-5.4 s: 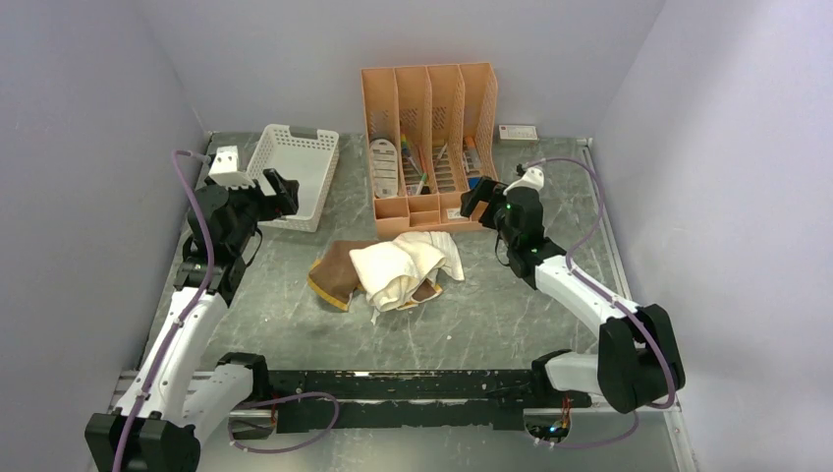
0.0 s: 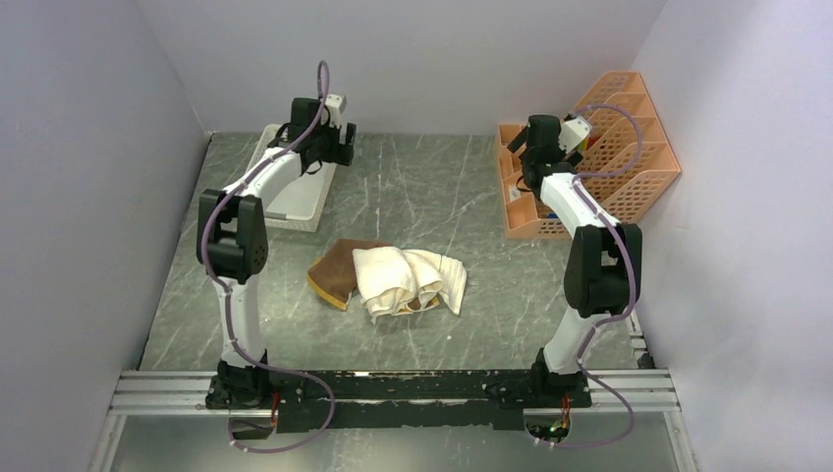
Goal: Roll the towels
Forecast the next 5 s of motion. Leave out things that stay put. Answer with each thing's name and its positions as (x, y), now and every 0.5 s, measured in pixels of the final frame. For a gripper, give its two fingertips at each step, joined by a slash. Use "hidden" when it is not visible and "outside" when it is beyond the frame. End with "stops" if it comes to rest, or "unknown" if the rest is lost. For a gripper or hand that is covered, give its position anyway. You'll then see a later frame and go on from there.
cream towel: (406, 279) (406, 279) (406, 279) (406, 279) (406, 279) (408, 216) (411, 126) (385, 155) (397, 175) (397, 176) (405, 183)
brown and yellow towel: (368, 276) (368, 276) (368, 276) (368, 276) (368, 276) (375, 280) (385, 285) (396, 303) (413, 334) (423, 347) (420, 346)
white plastic basket: (289, 176) (281, 176) (264, 175) (245, 173) (227, 171) stops
robot's left gripper: (321, 146)/(351, 154) (323, 160)/(328, 161) (267, 150)/(275, 152) (263, 136)/(292, 140) (312, 160)/(345, 159) (320, 243)/(351, 237) (359, 270)/(360, 270) (388, 294)/(391, 295) (420, 324)/(422, 328) (419, 304)/(436, 324) (357, 223)/(385, 231)
robot's right gripper: (524, 144)/(549, 168) (512, 147)/(541, 167) (472, 155)/(505, 167) (399, 225)/(430, 213) (392, 268)/(409, 256) (412, 229)/(412, 229) (410, 67)/(410, 67) (399, 100)/(399, 100) (407, 124)/(407, 124) (415, 123)/(415, 123) (438, 144)/(438, 144)

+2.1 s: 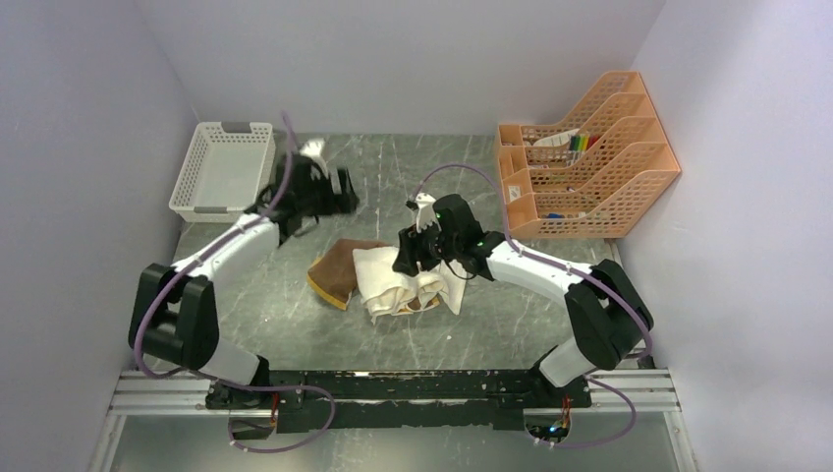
cream towel: (406, 279) (409, 201) (411, 111) (387, 159) (397, 175) (398, 177) (407, 185) (413, 189) (415, 189) (414, 190) (406, 191)
brown and yellow towel: (368, 276) (377, 281) (386, 285) (399, 308) (414, 336) (423, 347) stops
robot's left gripper: (322, 201)/(355, 199) (323, 250)/(354, 244) (366, 275)/(367, 275) (390, 301)/(394, 302) (426, 327)/(428, 331) (412, 293)/(431, 312) (351, 219)/(380, 223) (352, 199)/(378, 204) (353, 180)/(376, 189) (351, 171)/(371, 176) (359, 177)/(360, 177)
robot's right gripper: (394, 267)/(405, 259) (423, 193)/(423, 193) (406, 58)/(406, 58) (399, 109)/(399, 109) (409, 125)/(409, 125) (417, 125)/(417, 125) (441, 150)/(441, 150) (454, 162)/(454, 162) (454, 162)/(454, 162) (454, 168)/(454, 168) (455, 168)/(455, 168)

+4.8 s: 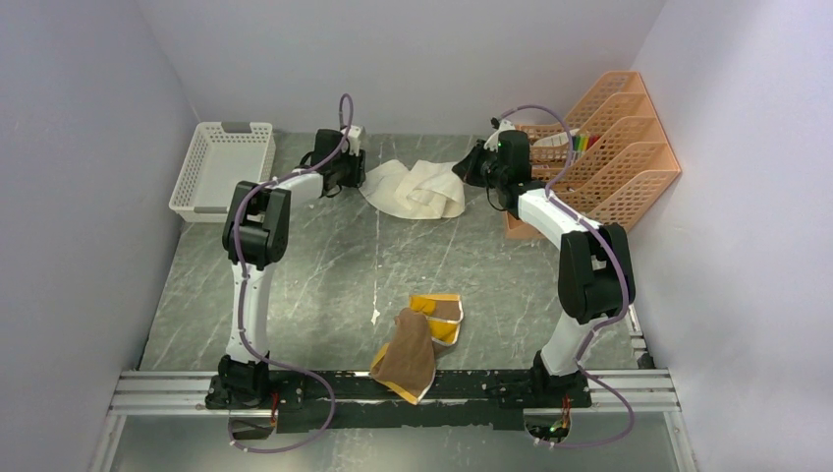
cream towel: (414, 190) (396, 192) (377, 195) (359, 197) (359, 197) (359, 197) (360, 195) (393, 166) (385, 194) (396, 216) (400, 216)
robot's left gripper: (354, 175)/(367, 178) (347, 184)/(348, 184) (297, 167)/(298, 167) (303, 181)/(303, 181) (303, 181)/(304, 181) (302, 181)/(303, 181) (296, 181)/(297, 181) (277, 171)/(278, 170) (276, 148)/(276, 148) (293, 169)/(293, 169) (298, 170)/(299, 170)
robot's right gripper: (454, 168)/(454, 168) (454, 165)/(471, 169) (409, 168)/(435, 162) (365, 189)/(383, 176) (343, 193)/(359, 178) (352, 192)/(358, 186) (386, 177)/(386, 177) (495, 116)/(495, 116) (497, 178)/(497, 178) (460, 225)/(491, 228) (414, 163)/(435, 158)

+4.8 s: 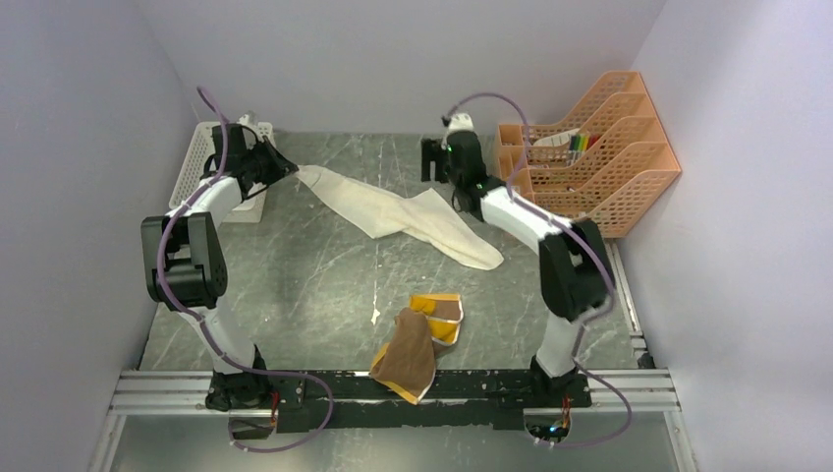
cream towel: (400, 216) (400, 216) (399, 210) (393, 174) (387, 139) (384, 139) (385, 202) (385, 234) (383, 209) (381, 184) (383, 159)
robot's left gripper: (296, 169)/(297, 169) (297, 170)/(297, 170) (296, 173)/(296, 172) (293, 173)/(294, 173) (257, 122)/(257, 122) (225, 100)/(225, 99) (233, 148)/(234, 147) (287, 172)/(288, 171) (285, 139)/(285, 139) (272, 136)/(273, 136) (277, 113)/(277, 113)
robot's right gripper: (424, 163)/(451, 160) (422, 194)/(437, 190) (427, 195)/(441, 190) (434, 188)/(434, 188) (500, 109)/(500, 109) (527, 110)/(527, 110) (516, 134)/(516, 134) (473, 152)/(473, 152) (469, 145)/(469, 145) (479, 139)/(479, 139) (488, 120)/(488, 120)

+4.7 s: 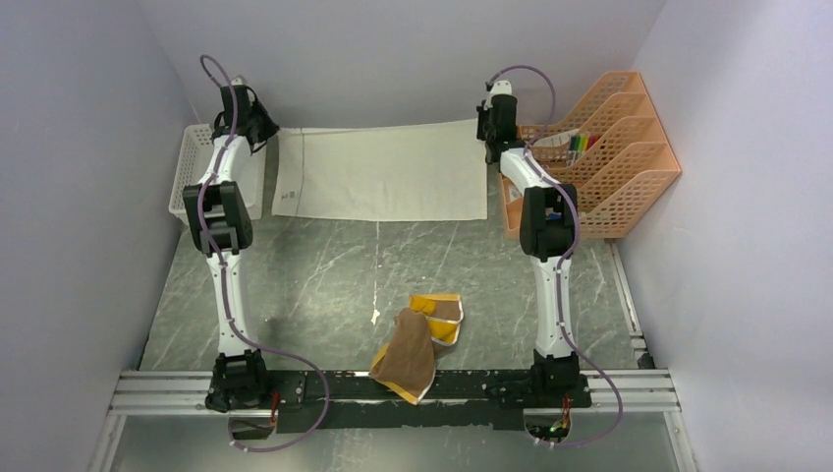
cream towel: (381, 172) (385, 148) (389, 123) (388, 165) (389, 199) (385, 176) (384, 170) (383, 165) stops
robot's left gripper: (276, 126)/(276, 126) (267, 102)/(268, 102) (236, 88)/(236, 88) (223, 101)/(224, 100) (280, 145)/(281, 144) (283, 121)/(284, 120) (280, 117)/(281, 117) (279, 117)/(279, 117) (275, 97)/(275, 97) (281, 120)/(281, 120) (283, 145)/(283, 145)
robot's right gripper: (484, 121)/(484, 121) (496, 110)/(496, 110) (523, 92)/(523, 92) (535, 100)/(535, 100) (489, 141)/(489, 141) (480, 121)/(480, 121) (484, 122)/(484, 122) (484, 119)/(484, 119) (486, 94)/(486, 94) (483, 128)/(483, 128) (490, 131)/(490, 131)

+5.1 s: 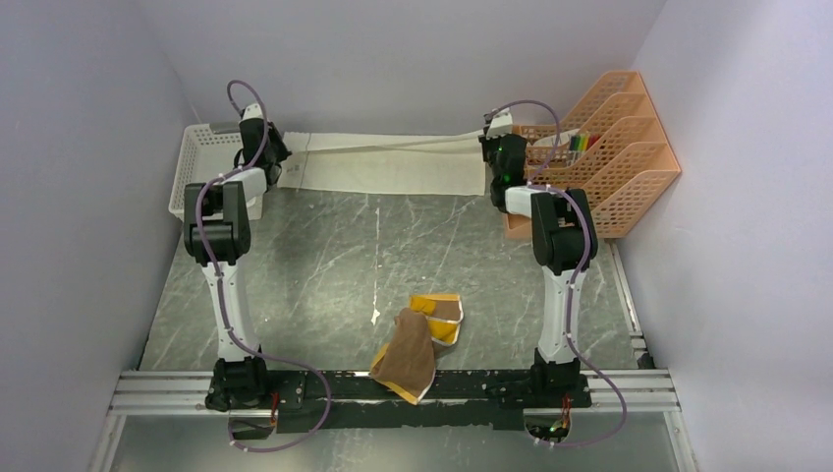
robot's left gripper: (281, 144)/(282, 144) (278, 159)/(278, 159) (276, 164)/(276, 164) (276, 166)/(277, 166) (274, 166)/(275, 165) (271, 172)/(284, 166) (279, 148)/(289, 145) (307, 161)/(313, 160) (302, 170)/(305, 169) (296, 180)/(299, 179) (292, 191)/(300, 188)
robot's right gripper: (490, 132)/(490, 132) (486, 157)/(486, 157) (481, 170)/(481, 170) (480, 175)/(480, 175) (481, 177)/(481, 177) (478, 178)/(492, 175) (464, 147)/(481, 143) (437, 178)/(449, 175) (454, 183)/(465, 182) (458, 172)/(471, 172) (452, 168)/(471, 166)

